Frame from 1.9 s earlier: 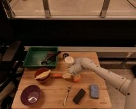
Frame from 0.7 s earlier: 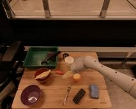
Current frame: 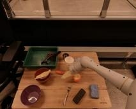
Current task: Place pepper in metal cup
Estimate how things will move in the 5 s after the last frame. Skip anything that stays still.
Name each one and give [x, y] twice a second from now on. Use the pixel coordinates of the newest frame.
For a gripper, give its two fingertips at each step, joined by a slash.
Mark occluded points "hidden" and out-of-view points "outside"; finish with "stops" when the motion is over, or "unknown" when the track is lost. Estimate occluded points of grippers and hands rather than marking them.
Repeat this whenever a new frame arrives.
red pepper: [60, 73] [60, 73] [60, 73] [62, 71] [71, 69] [77, 61] [78, 59] [81, 55] [81, 53] [80, 52] [78, 50]
robot's right gripper: [63, 77]/[66, 67] [63, 77]/[65, 71] [64, 75]/[64, 74] [66, 73]/[66, 72] [75, 71]/[75, 71] [83, 63]/[84, 63] [83, 62]/[84, 61] [86, 58]/[87, 57] [86, 52]/[86, 52] [84, 52]/[84, 52] [82, 51]/[82, 50]

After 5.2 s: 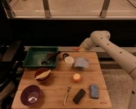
red pepper: [76, 49] [76, 48] [74, 48] [71, 49] [71, 49] [66, 52] [65, 53] [66, 53] [67, 53] [66, 54] [65, 55]
robot's right gripper: [81, 50]/[81, 49] [80, 49]/[80, 48] [78, 48]/[78, 48] [75, 49]/[75, 48] [75, 49]/[75, 48] [70, 51]/[70, 50] [69, 52]/[69, 52] [71, 52]/[71, 52] [71, 52]/[71, 52] [71, 53]/[70, 52] [72, 57]/[68, 50]

